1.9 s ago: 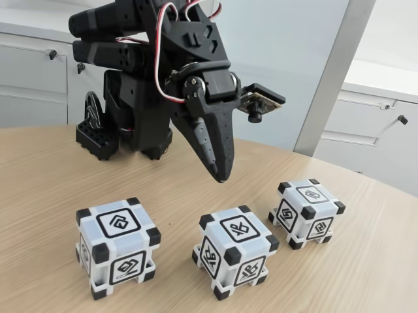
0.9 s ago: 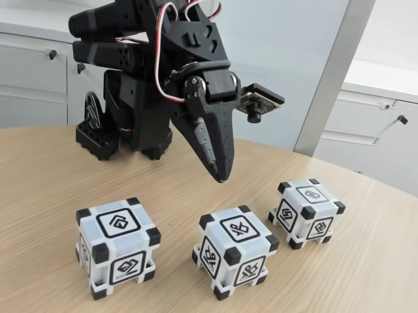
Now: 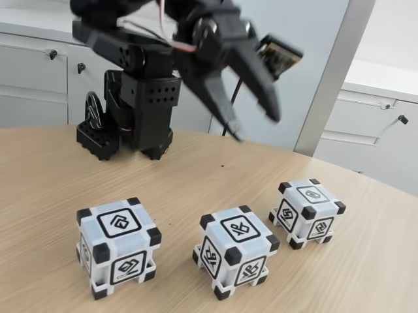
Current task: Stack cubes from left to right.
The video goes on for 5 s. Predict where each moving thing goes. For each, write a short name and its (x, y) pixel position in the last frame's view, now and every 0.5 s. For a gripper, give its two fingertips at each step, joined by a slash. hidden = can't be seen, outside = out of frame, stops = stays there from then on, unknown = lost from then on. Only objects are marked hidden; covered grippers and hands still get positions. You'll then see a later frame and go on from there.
white cube with paperclip symbol: (307, 213) (307, 213) (307, 213) (307, 213) (307, 213) (307, 213) (307, 213) (307, 213) (303, 210) (300, 205) (328, 178)
black robot gripper: (240, 140)/(276, 121) (248, 155)/(277, 159) (278, 155)/(322, 168) (309, 152)/(363, 171) (311, 171)/(367, 202) (310, 171)/(369, 201) (301, 176)/(361, 208) (288, 184)/(345, 220) (279, 192)/(323, 230) (277, 189)/(312, 226) (301, 164)/(344, 192)

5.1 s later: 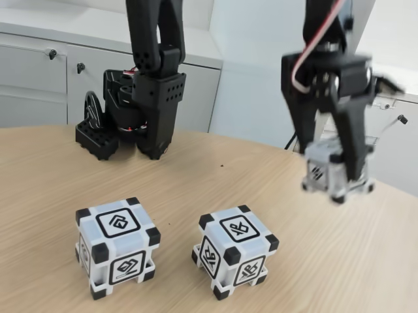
white cube with paperclip symbol: (338, 169) (323, 160) (282, 129) (229, 127) (174, 134) (168, 176) (155, 170) (136, 170) (135, 169) (119, 168) (114, 167)
black robot gripper: (308, 156)/(355, 181) (289, 146)/(330, 168) (250, 121)/(268, 133) (209, 119)/(209, 127) (163, 125)/(154, 132) (155, 163)/(152, 182) (147, 158)/(140, 178) (133, 158)/(119, 177) (131, 158)/(117, 177) (119, 156)/(95, 174) (115, 156)/(88, 173)

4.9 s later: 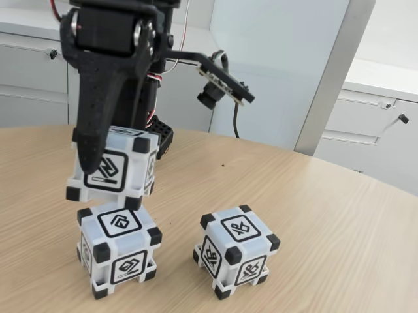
white cube with paperclip symbol: (114, 167) (114, 167) (135, 169) (132, 174) (129, 179) (128, 187) (129, 189) (129, 191) (127, 194) stops
black robot gripper: (115, 156)/(89, 173) (115, 156)/(87, 173) (131, 158)/(113, 176) (129, 161)/(108, 183) (128, 165)/(103, 190) (128, 170)/(103, 200) (129, 171)/(108, 203) (129, 172)/(111, 205) (129, 172)/(112, 205) (128, 170)/(110, 202) (129, 148)/(109, 157)

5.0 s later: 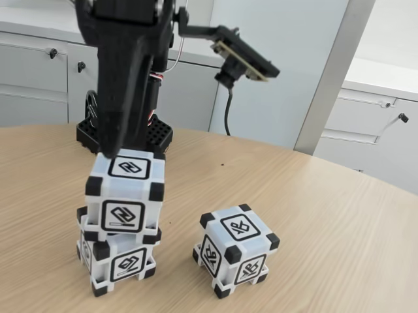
white cube with crossed symbol: (238, 251) (238, 251) (238, 251) (238, 251) (238, 251) (238, 251) (238, 251) (238, 251) (236, 250) (235, 249) (228, 241)
black robot gripper: (129, 148)/(109, 157) (146, 115)/(147, 117) (229, 105)/(256, 85) (221, 152)/(264, 172) (222, 195)/(288, 239) (233, 211)/(326, 251) (235, 200)/(323, 232) (227, 205)/(309, 248) (219, 213)/(285, 261) (211, 222)/(260, 274) (211, 222)/(242, 270)

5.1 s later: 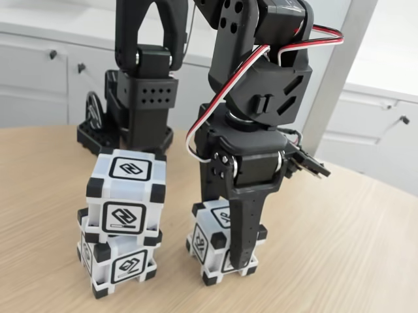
white cube with crossed symbol: (227, 239) (238, 234) (251, 169) (265, 103) (248, 63) (169, 56) (114, 58) (115, 80) (118, 97) (120, 114) (120, 125)
black robot gripper: (212, 221)/(238, 269) (221, 212)/(251, 256) (223, 155)/(265, 175) (224, 98)/(279, 94) (209, 63)/(257, 40) (159, 58)/(166, 27) (121, 60)/(101, 28) (123, 79)/(99, 70) (126, 93)/(105, 94) (128, 103)/(110, 109) (130, 103)/(114, 109)

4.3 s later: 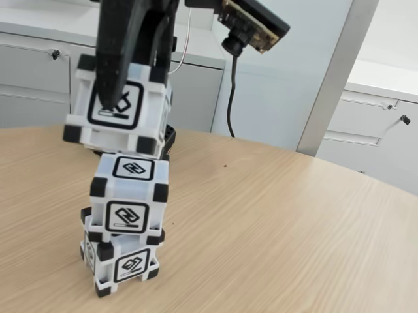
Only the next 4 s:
white cube with crossed symbol: (120, 109) (120, 120) (120, 132) (120, 143) (123, 142) stops
black robot gripper: (127, 102)/(108, 110) (129, 103)/(113, 109) (131, 104)/(117, 109) (134, 104)/(121, 109) (138, 72)/(134, 63) (212, 57)/(228, 33) (261, 78)/(282, 54) (242, 131)/(255, 120) (216, 179)/(220, 181)

